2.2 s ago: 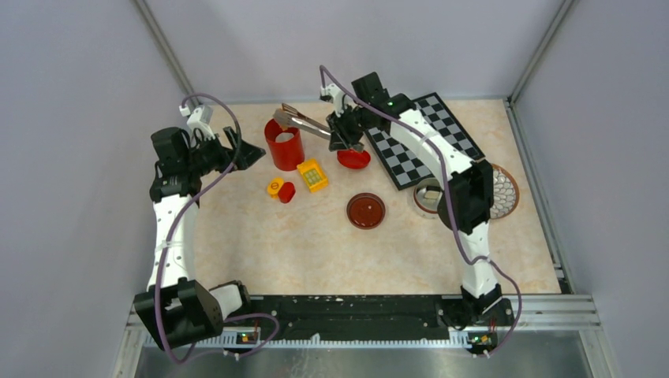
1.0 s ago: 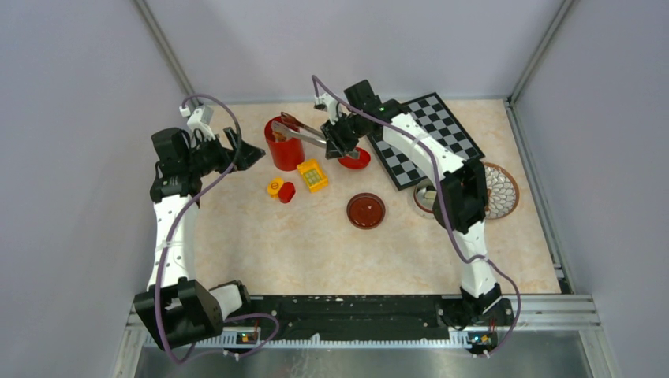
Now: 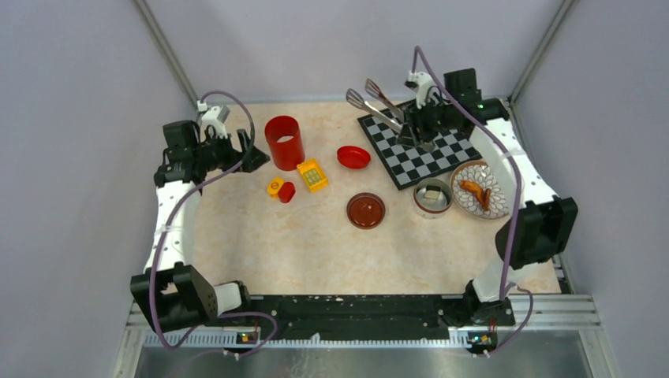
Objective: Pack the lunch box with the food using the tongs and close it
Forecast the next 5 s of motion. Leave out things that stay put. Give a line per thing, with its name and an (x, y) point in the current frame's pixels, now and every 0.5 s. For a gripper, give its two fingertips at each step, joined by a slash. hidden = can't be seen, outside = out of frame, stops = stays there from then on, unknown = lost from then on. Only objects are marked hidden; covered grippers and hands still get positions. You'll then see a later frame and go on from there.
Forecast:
metal tongs: (390, 115) (448, 154) (503, 192) (505, 196) (507, 202) stops
robot's left gripper: (247, 156)/(269, 157) (262, 158)/(284, 164) stops
robot's right gripper: (397, 142)/(406, 136) (483, 176)/(491, 172) (513, 217)/(521, 212) (516, 219)/(523, 213) (521, 232)/(529, 226) (522, 235)/(530, 228) (527, 231)/(533, 226) (527, 230)/(531, 227) (526, 223)/(534, 217) (531, 224)/(538, 217) (533, 227)/(540, 220)

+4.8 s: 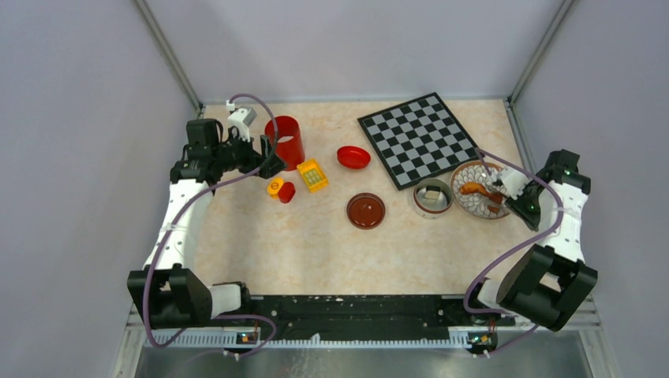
metal tongs: (506, 203) (506, 203) (506, 203) (506, 195) (486, 171) (450, 131) (400, 112) (343, 111) (324, 119) (320, 127) (319, 133)
orange chicken wing: (473, 189) (472, 189) (469, 189) (471, 185) (449, 159) (411, 119) (356, 99) (302, 100) (283, 109) (279, 121) (278, 131)
robot's left gripper: (266, 158)/(287, 164) (266, 158)/(287, 164) (266, 158)/(287, 164) (266, 158)/(287, 164) (266, 158)/(287, 164) (262, 158)/(284, 162) (248, 157)/(269, 156) (242, 156)/(262, 153) (239, 156)/(258, 152) stops
robot's right gripper: (532, 228)/(539, 221) (534, 225)/(541, 219) (534, 226)/(539, 221) (536, 220)/(541, 215) (538, 201)/(543, 197) (496, 156)/(501, 151) (425, 127)/(428, 121) (368, 121)/(370, 114) (351, 122)/(351, 116) (345, 133)/(345, 127) (343, 135)/(343, 129)

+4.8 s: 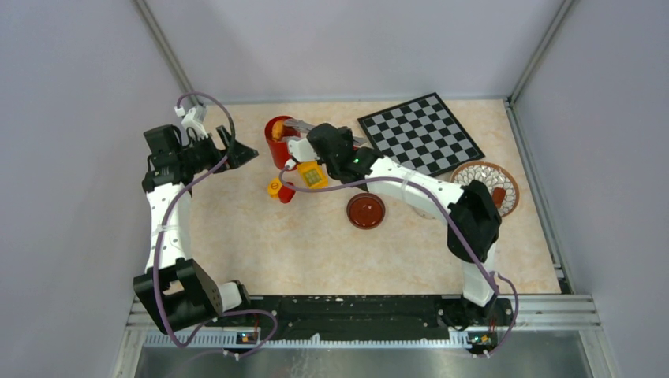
metal tongs: (319, 133) (319, 134) (321, 132) (351, 123) (428, 149) (486, 183) (510, 207) (515, 216) (512, 215) (508, 210) (503, 195)
red-brown sausage: (498, 197) (498, 197) (498, 197) hidden (498, 197) (498, 197) (498, 197) (498, 197) (497, 195) (495, 192) (485, 178)
robot's right gripper: (343, 134)/(343, 128) (343, 138)/(342, 129) (341, 142)/(341, 133) (366, 131)/(369, 122) (444, 157)/(451, 151) (504, 213)/(512, 210) (523, 238)/(533, 237) (521, 247)/(531, 247) (519, 245)/(529, 246) (511, 236)/(521, 236) (516, 229)/(523, 229)

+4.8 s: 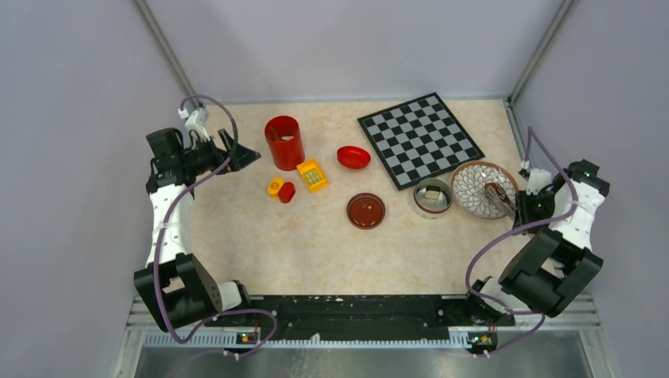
metal tongs: (509, 207) (490, 171) (423, 134) (338, 124) (312, 127) (311, 134) (311, 138) (312, 131) (347, 105) (452, 125) (480, 170)
red-brown sausage: (493, 191) (467, 150) (393, 112) (303, 106) (277, 111) (279, 124) hidden hidden hidden hidden hidden
robot's right gripper: (513, 233)/(521, 233) (515, 207)/(522, 206) (433, 155)/(439, 152) (349, 147)/(353, 142) (326, 148)/(329, 143) (327, 156)/(330, 151) (328, 157)/(332, 153) (327, 154)/(332, 148) (361, 131)/(366, 125) (459, 152)/(467, 149) (495, 209)/(503, 208)

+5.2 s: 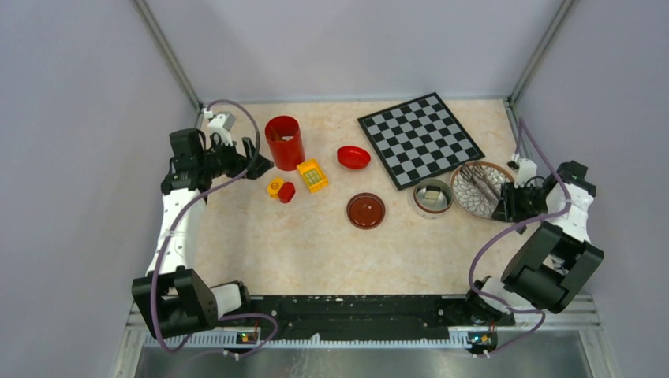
metal tongs: (490, 192) (490, 198) (490, 204) (489, 210) stops
round dark red lid: (366, 211) (366, 211) (366, 211) (366, 211) (366, 211) (366, 211) (366, 211) (365, 211) (364, 211) (361, 210) (355, 191)
robot's left gripper: (251, 160)/(272, 163) (254, 161)/(275, 165) (257, 162)/(278, 167) (266, 163)/(287, 171) (282, 168)/(301, 179) (280, 165)/(299, 178) (328, 202)/(328, 227) (347, 211)/(342, 221) (349, 219)/(346, 224) (347, 228)/(347, 228) (361, 218)/(361, 218)
robot's right gripper: (493, 217)/(501, 216) (491, 229)/(502, 227) (489, 229)/(505, 226) (490, 218)/(512, 214) (443, 165)/(461, 151) (386, 184)/(396, 172) (387, 183)/(399, 173) (396, 177)/(408, 168) (396, 177)/(409, 167) (397, 176)/(409, 167) (389, 155)/(400, 146)

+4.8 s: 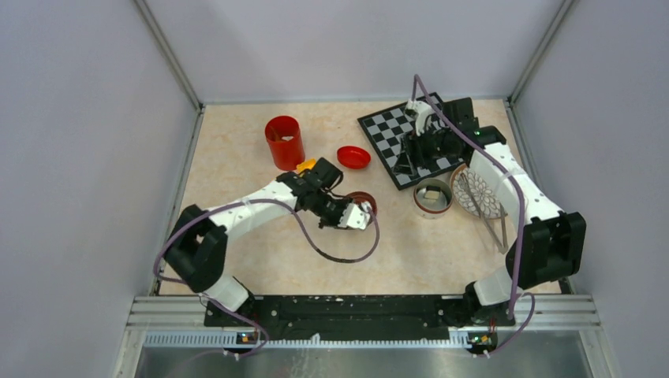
round dark red lid: (359, 209) (349, 165) (341, 144) (340, 146) (343, 148) (345, 148) (344, 147) (342, 144) stops
robot's left gripper: (350, 229)/(350, 229) (354, 178)/(354, 178) (335, 150)/(335, 150) (335, 148)/(335, 148) (338, 150)/(338, 150) (343, 152)/(343, 152) (342, 148)/(342, 148) (337, 144)/(337, 144) stops
robot's right gripper: (393, 170)/(405, 161) (387, 140)/(398, 131) (379, 147)/(387, 140) (361, 142)/(371, 139) (349, 147)/(359, 146) (346, 149)/(355, 148) (349, 142)/(355, 141) (364, 134)/(374, 133) (356, 140)/(361, 141) (346, 144)/(349, 145) (347, 143)/(347, 143)

